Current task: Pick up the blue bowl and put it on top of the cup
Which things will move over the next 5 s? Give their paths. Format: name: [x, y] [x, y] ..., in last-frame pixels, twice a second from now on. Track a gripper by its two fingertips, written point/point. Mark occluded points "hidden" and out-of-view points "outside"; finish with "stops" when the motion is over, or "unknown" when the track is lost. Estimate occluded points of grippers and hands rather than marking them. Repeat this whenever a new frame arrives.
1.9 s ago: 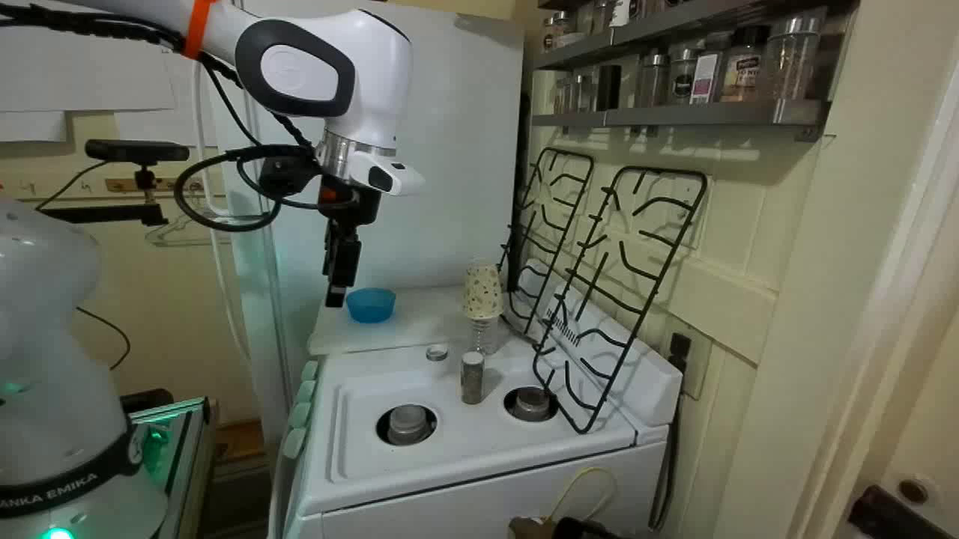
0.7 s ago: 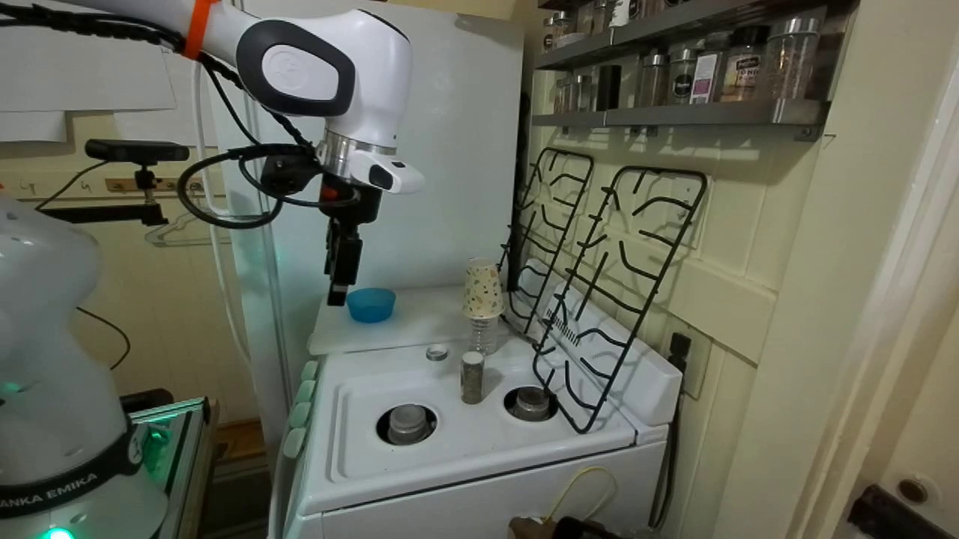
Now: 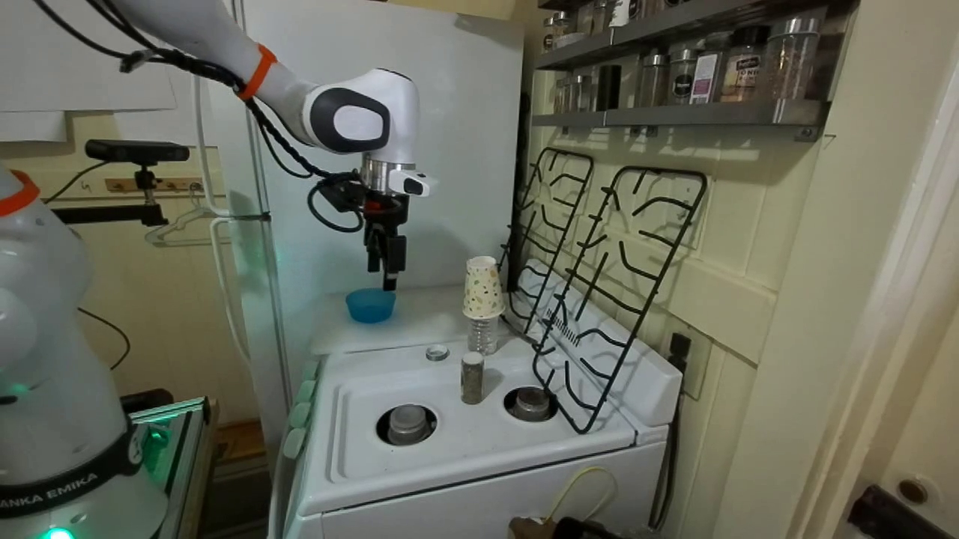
blue bowl: [370, 305] [370, 305] [370, 305] [370, 305] [369, 305] [373, 296] [380, 269] [378, 248] [417, 208] [445, 196] [467, 203]
gripper: [389, 291]/[374, 274] [396, 291]/[376, 274] [409, 310]/[386, 294] [401, 314]/[375, 302] [397, 309]/[385, 304] [395, 298]/[394, 298] [398, 271]/[397, 270] [389, 246]/[389, 245] [425, 213]/[425, 213] [448, 202]/[448, 202] [470, 209]/[470, 208]

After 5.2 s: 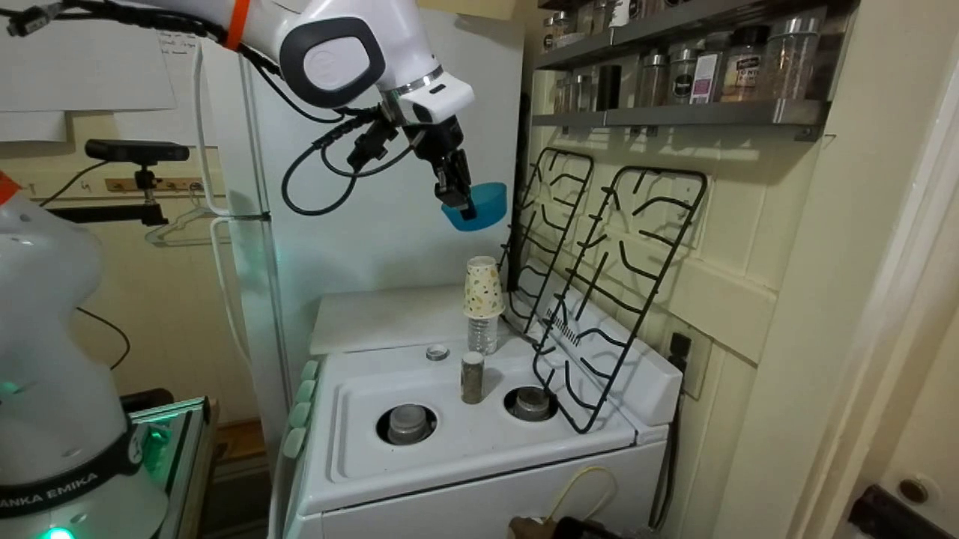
blue bowl: [475, 207] [475, 212] [483, 223] [483, 233] [478, 240] [472, 247] [466, 253] [460, 257] [484, 249] [488, 245] [491, 245]
gripper: [471, 219]/[471, 218] [470, 225]/[470, 224] [476, 235]/[476, 234] [479, 246]/[479, 245] [475, 254]/[475, 253] [475, 257]/[475, 256] [476, 261]/[479, 248] [476, 262]/[480, 246] [479, 257]/[479, 256] [480, 257]/[480, 256] [488, 247]/[488, 246]

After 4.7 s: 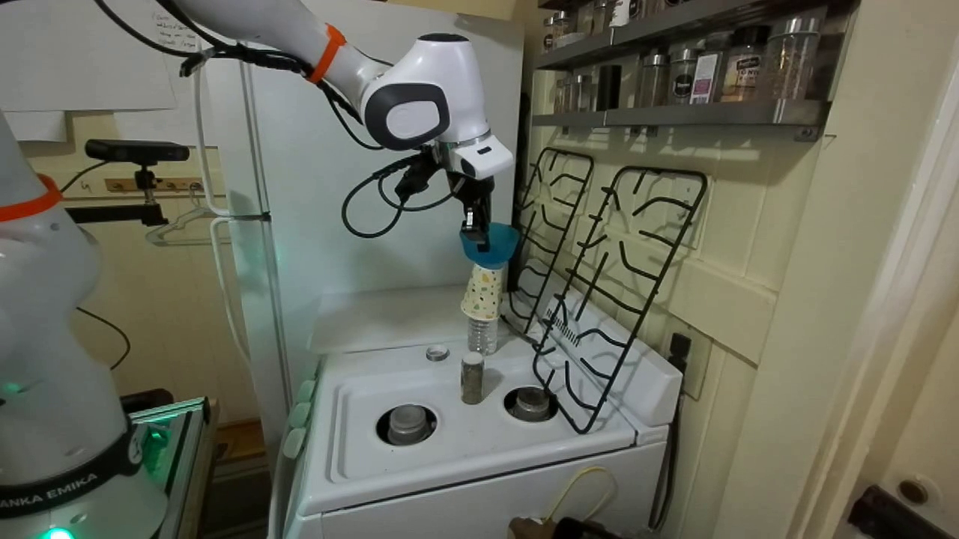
gripper: [484, 252]/[484, 251] [488, 250]/[488, 249] [488, 254]/[488, 253] [482, 253]/[483, 252] [482, 256]/[482, 255] [482, 257]/[482, 256] [481, 259]/[482, 259] [479, 259]/[479, 259] [477, 258]/[478, 257] [473, 264]/[476, 258] [468, 270]/[476, 251]

